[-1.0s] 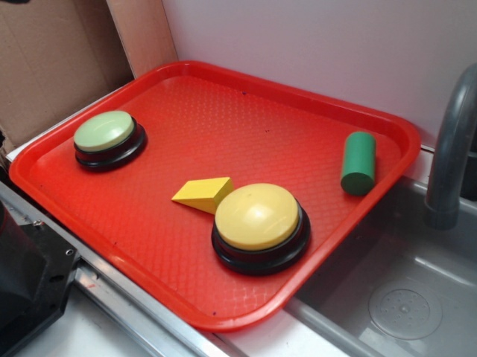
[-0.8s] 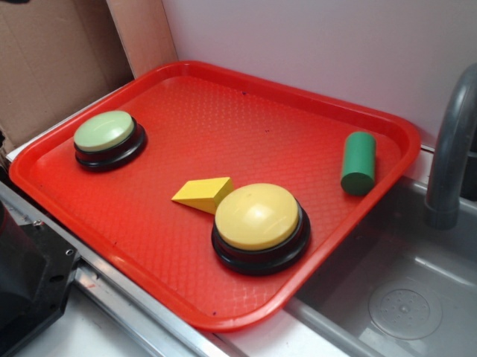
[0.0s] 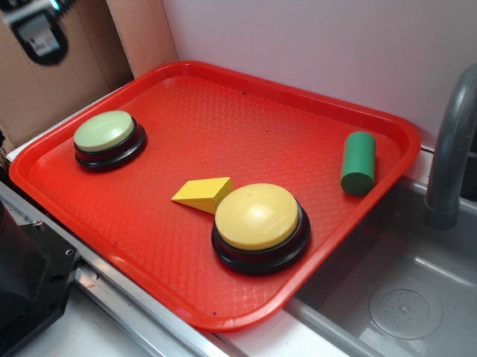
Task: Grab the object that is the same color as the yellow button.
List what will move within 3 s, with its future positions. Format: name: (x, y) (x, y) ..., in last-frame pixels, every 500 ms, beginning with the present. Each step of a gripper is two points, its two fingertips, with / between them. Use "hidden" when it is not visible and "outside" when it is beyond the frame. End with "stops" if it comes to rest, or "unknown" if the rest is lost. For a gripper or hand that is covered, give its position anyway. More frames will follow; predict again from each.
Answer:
yellow wedge block: (206, 194) (206, 194) (206, 194) (206, 194) (206, 196) (195, 184) (168, 146)
robot's right gripper: (59, 23)/(68, 50) (164, 83)/(148, 124) (228, 135)/(194, 177) (236, 175)/(197, 213) (235, 190)/(202, 223) (223, 189)/(199, 217) (173, 104)/(171, 126)

